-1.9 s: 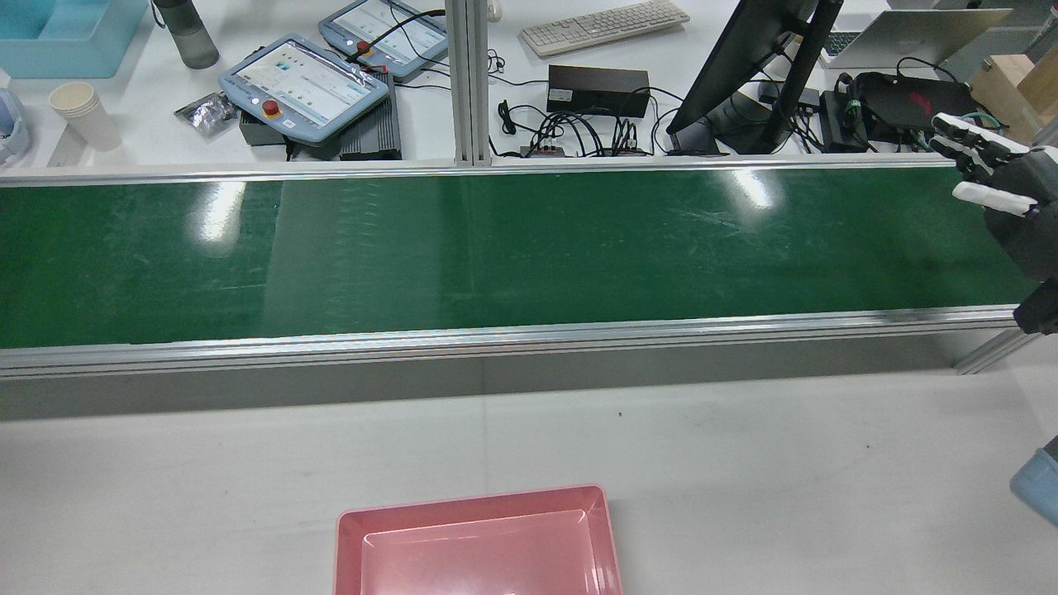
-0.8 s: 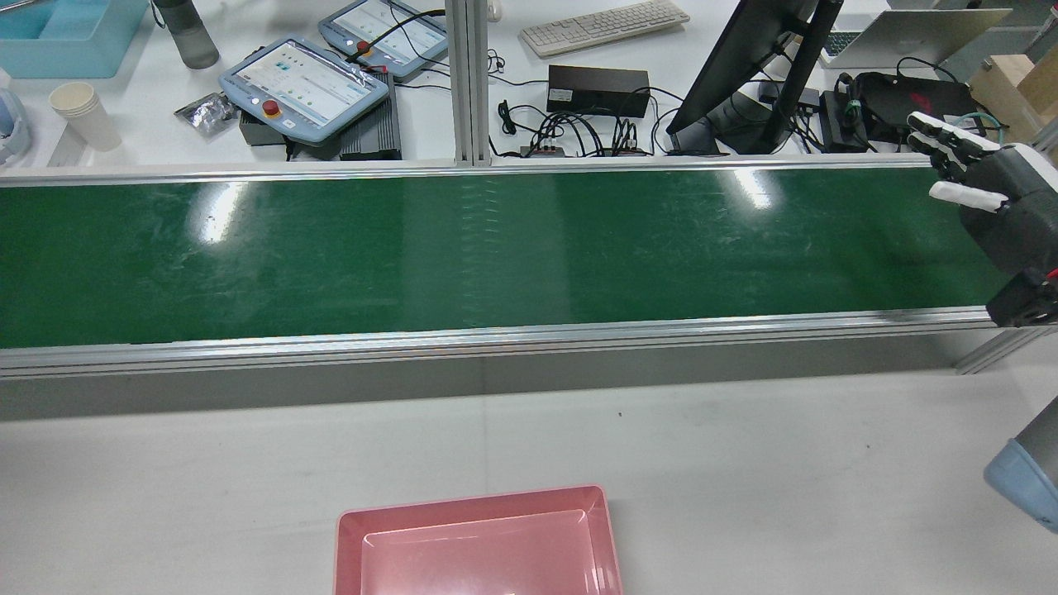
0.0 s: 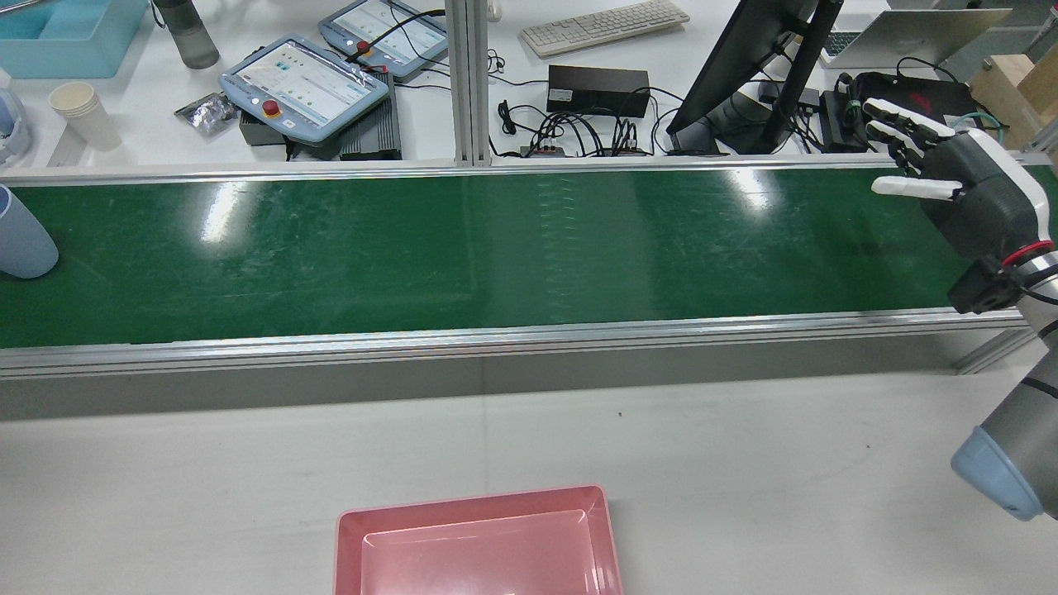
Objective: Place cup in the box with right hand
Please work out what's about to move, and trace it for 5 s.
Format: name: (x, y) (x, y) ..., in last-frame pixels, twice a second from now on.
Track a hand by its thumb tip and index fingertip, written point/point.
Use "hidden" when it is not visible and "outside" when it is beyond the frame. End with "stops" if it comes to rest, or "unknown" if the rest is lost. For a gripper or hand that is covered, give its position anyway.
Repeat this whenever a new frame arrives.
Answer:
light blue plastic cup: (5, 230) (64, 226) (132, 225) (200, 223) (268, 221) (333, 219) (398, 217) (463, 215) (527, 213) (588, 211) (649, 209)
five-fingered robot hand: (873, 185)/(865, 102) (850, 200)/(840, 119) (841, 208)/(830, 128) (831, 217)/(820, 137) (825, 221)/(812, 142) (818, 225)/(803, 145) (800, 221)/(789, 144) (785, 228)/(772, 149) (777, 233)/(765, 155) (772, 236)/(760, 157) (766, 238)/(755, 159)

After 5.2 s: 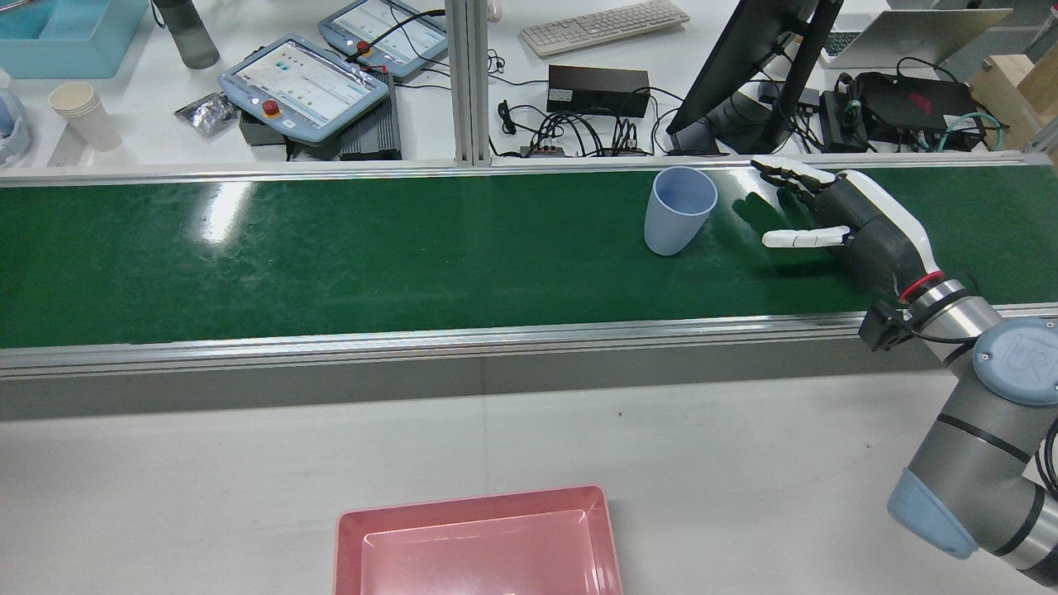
light blue plastic cup: (679, 208) (730, 207) (781, 206) (811, 194) (818, 174) (648, 328) (560, 449) (518, 527) (520, 546) (534, 573) (539, 572)
five-fingered robot hand: (764, 240)/(752, 160) (766, 228)/(757, 164) (769, 216)/(761, 168) (776, 199)/(762, 159) (789, 178)/(759, 137) (616, 371)/(581, 302) (529, 502)/(493, 421) (495, 583)/(451, 478) (532, 576)/(461, 410) (614, 473)/(549, 291) (781, 294)/(730, 173)

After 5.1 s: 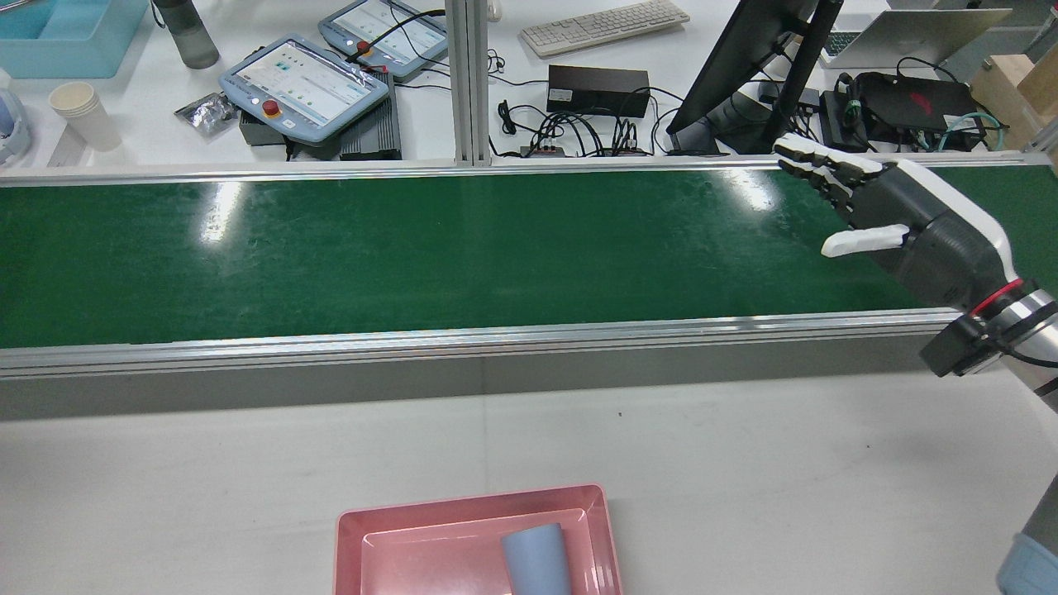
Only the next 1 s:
light blue plastic cup: (541, 572) (552, 565) (564, 554)
five-fingered robot hand: (823, 250)/(775, 144) (975, 177)/(929, 86) (1056, 145)/(1038, 69)

